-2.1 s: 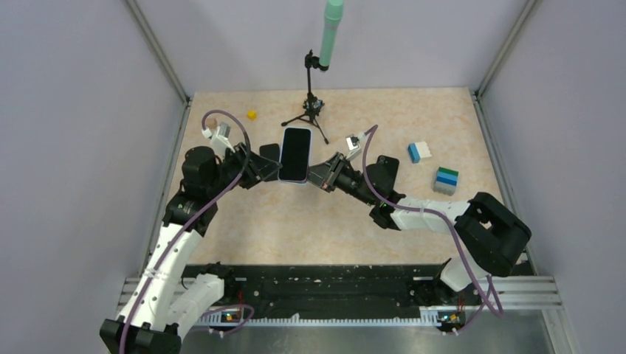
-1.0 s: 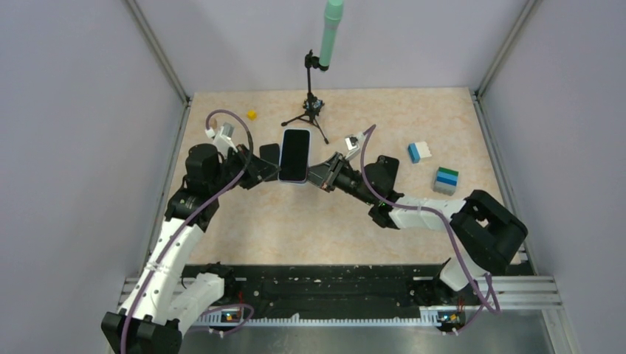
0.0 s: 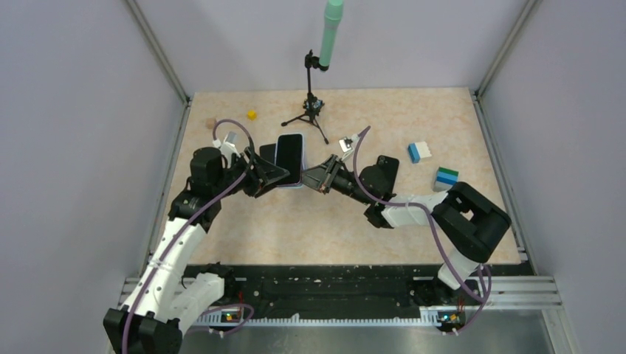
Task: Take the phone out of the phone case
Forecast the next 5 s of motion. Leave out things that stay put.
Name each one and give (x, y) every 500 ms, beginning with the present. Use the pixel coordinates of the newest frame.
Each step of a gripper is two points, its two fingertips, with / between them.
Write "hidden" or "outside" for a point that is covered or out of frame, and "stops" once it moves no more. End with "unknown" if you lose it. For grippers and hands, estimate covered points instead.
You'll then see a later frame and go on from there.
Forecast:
black smartphone: (289, 159) (287, 152) (288, 148) (287, 148) (287, 162) (268, 173) (271, 204) (278, 206) (277, 202) (281, 202) (280, 208)
light blue phone case: (289, 160) (287, 153) (288, 149) (287, 149) (316, 122) (310, 155) (296, 194) (303, 196) stops
robot's left gripper: (282, 181)/(288, 172) (289, 176)/(291, 168) (289, 166)/(289, 166) (287, 168)/(287, 168) (286, 181)/(286, 181) (268, 193)/(268, 193) (276, 218)/(276, 218) (280, 221)/(280, 220) (282, 216)/(283, 215) (282, 219)/(283, 218) (267, 227)/(276, 218)
robot's right gripper: (292, 174)/(292, 175) (290, 169)/(290, 170) (290, 165)/(290, 166) (293, 163)/(293, 163) (324, 132)/(324, 132) (314, 165)/(315, 165) (304, 202)/(305, 202) (310, 202)/(311, 202) (307, 206)/(310, 207) (304, 206)/(316, 208) (308, 195)/(326, 196)

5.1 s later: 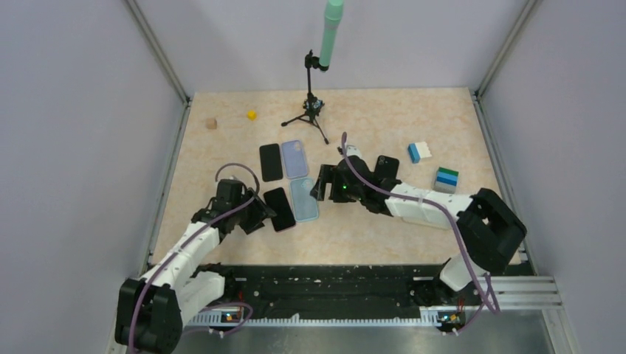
phone in black case: (384, 176) (384, 176) (384, 176) (383, 176) (376, 191) (370, 200) (367, 198) (356, 201) (340, 205) (327, 202) (322, 200)
robot's left gripper: (264, 223)/(274, 214) (247, 192)/(268, 180) (237, 186)/(260, 175) (236, 187)/(259, 175) (242, 187)/(264, 176) (245, 189)/(267, 179) (250, 188)/(271, 179) (275, 193)/(291, 185) (303, 203)/(317, 195) (310, 196)/(323, 187) (316, 192)/(318, 191)
robot's right gripper: (312, 192)/(334, 193) (363, 172)/(391, 176) (368, 181)/(395, 183) (373, 183)/(392, 186) (363, 209)/(383, 205) (355, 207)/(382, 205) (357, 204)/(377, 202) (348, 205)/(367, 205) (333, 209)/(346, 213) (319, 207)/(331, 208) (313, 208)/(327, 207)

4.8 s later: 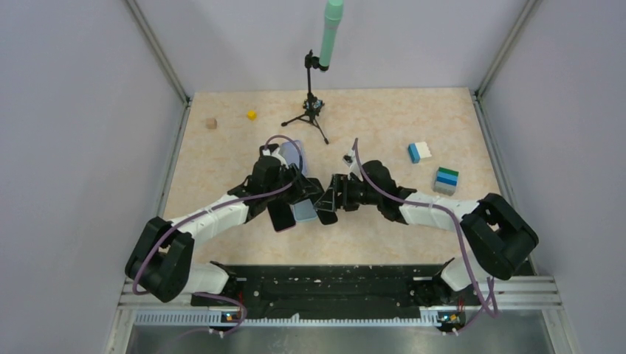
phone in black case: (323, 200) (320, 198) (319, 196) (321, 196) (324, 196) (331, 191) (335, 180) (322, 168) (313, 165) (308, 163) (307, 165)
robot's left gripper: (315, 193)/(320, 190) (314, 194)/(316, 193) (312, 183)/(314, 182) (310, 187)/(312, 185) (311, 185)/(313, 183) (309, 180)/(319, 168) (285, 175)/(296, 163) (300, 164)/(311, 160) (305, 161)/(311, 160) (306, 154)/(306, 154) (305, 156)/(306, 156)
robot's right gripper: (315, 206)/(328, 205) (312, 209)/(332, 203) (313, 209)/(333, 193) (311, 212)/(325, 199) (321, 203)/(322, 202) (329, 198)/(331, 196) (348, 189)/(349, 189) (335, 177)/(335, 177) (324, 175)/(324, 175) stops

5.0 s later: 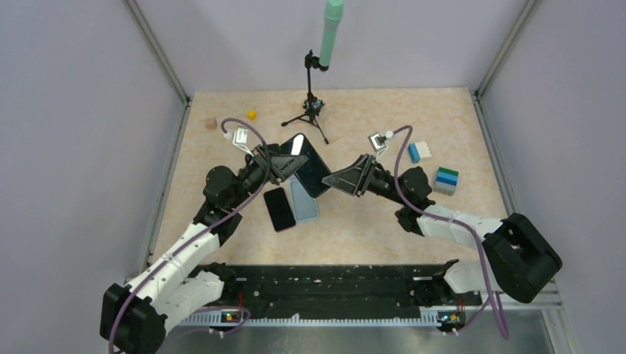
robot's right gripper: (323, 178)/(322, 176) (317, 189)/(318, 186) (312, 190)/(314, 187) (311, 191)/(315, 184) (310, 196)/(317, 185) (305, 198)/(315, 184) (303, 199)/(315, 184) (304, 196)/(319, 180) (305, 195)/(320, 180) (307, 196)/(322, 180) (318, 209)/(333, 193)

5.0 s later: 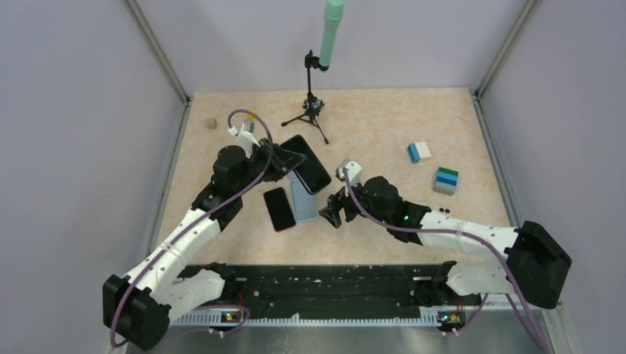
phone in black case: (305, 164) (308, 164) (313, 159) (317, 157) (320, 159) (318, 162) (315, 172) (315, 178) (315, 177) (314, 170) (315, 165)
robot's left gripper: (303, 157)/(305, 156) (304, 155)/(305, 154) (312, 151)/(312, 150) (316, 151)/(316, 149) (317, 151)/(318, 149) (319, 149)/(320, 148) (318, 167)/(319, 168) (319, 172)/(320, 172) (321, 172)/(322, 172) (320, 162)/(321, 162) (319, 155)/(320, 155)
robot's right gripper: (319, 211)/(334, 195) (321, 206)/(335, 195) (318, 187)/(323, 182) (322, 183)/(325, 179) (323, 184)/(333, 175) (332, 191)/(345, 179) (333, 198)/(337, 191) (329, 206)/(332, 199) (329, 208)/(330, 205) (323, 200)/(324, 197) (326, 192)/(327, 189)

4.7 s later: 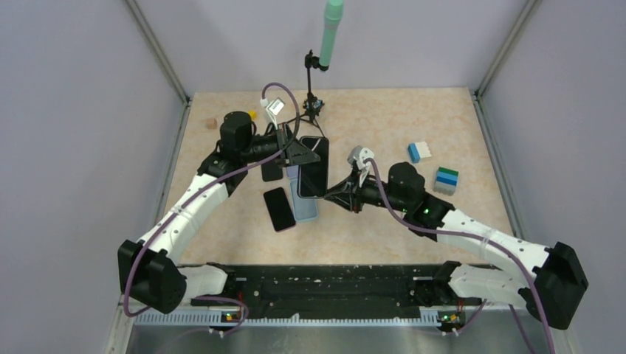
robot's left gripper: (320, 158)/(321, 158) (321, 156)/(322, 155) (324, 165)/(325, 165) (317, 162)/(318, 162) (310, 155)/(311, 155) (310, 154)/(311, 154) (310, 154)/(311, 154) (307, 153)/(309, 152) (308, 153)/(309, 153) (310, 151)/(311, 151) (311, 148)/(312, 148)

